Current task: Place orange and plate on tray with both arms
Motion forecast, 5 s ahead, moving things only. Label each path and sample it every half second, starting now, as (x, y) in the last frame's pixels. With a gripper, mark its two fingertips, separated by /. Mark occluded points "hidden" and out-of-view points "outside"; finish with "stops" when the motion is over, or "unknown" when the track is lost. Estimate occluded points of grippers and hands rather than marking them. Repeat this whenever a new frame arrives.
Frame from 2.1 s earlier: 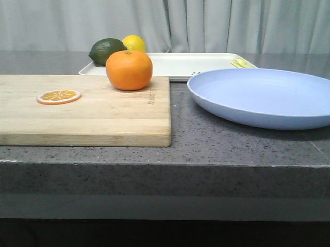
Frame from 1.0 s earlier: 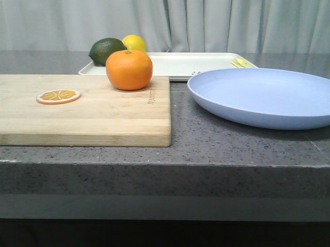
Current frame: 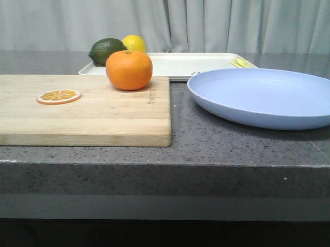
whole orange: (129, 70) (129, 70) (129, 70) (129, 70) (129, 70) (129, 70) (148, 71) (199, 74) (250, 78) (262, 81) (262, 84)
robot's left gripper: outside outside outside (52, 24)/(92, 31) (108, 46)/(143, 55) (123, 78)/(155, 88) (128, 85)/(154, 94) (183, 46)/(213, 53) (255, 80)/(289, 92) (255, 87)/(297, 99) outside

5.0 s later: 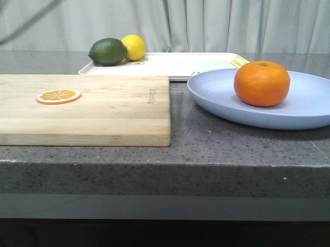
whole orange: (262, 84) (262, 84) (262, 84) (262, 84) (262, 84) (261, 83) (251, 81) (240, 78) (232, 72) (210, 33) (186, 30)
light blue plate: (268, 98) (268, 98) (268, 98) (268, 98) (268, 98) (267, 97) (259, 95) (250, 92) (243, 85) (218, 45) (190, 41)
robot's right gripper: outside outside outside outside outside (310, 105)/outside (315, 117)/(325, 124) (306, 111)/(311, 114) (299, 99)/(304, 103) (268, 59)/(272, 61) (223, 50)/(226, 52)

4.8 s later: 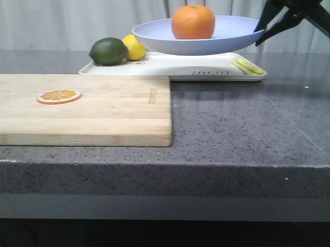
whole orange: (193, 24) (177, 38) (176, 49) (177, 50) (177, 52) stops
light blue plate: (199, 35) (180, 47) (180, 56) (180, 57) (181, 59) stops
robot's right gripper: (240, 51)/(243, 53) (213, 61)/(216, 63) (215, 70)/(217, 72) (215, 71)/(217, 73) (209, 66)/(223, 77) (215, 14)/(235, 24) outside outside outside stops

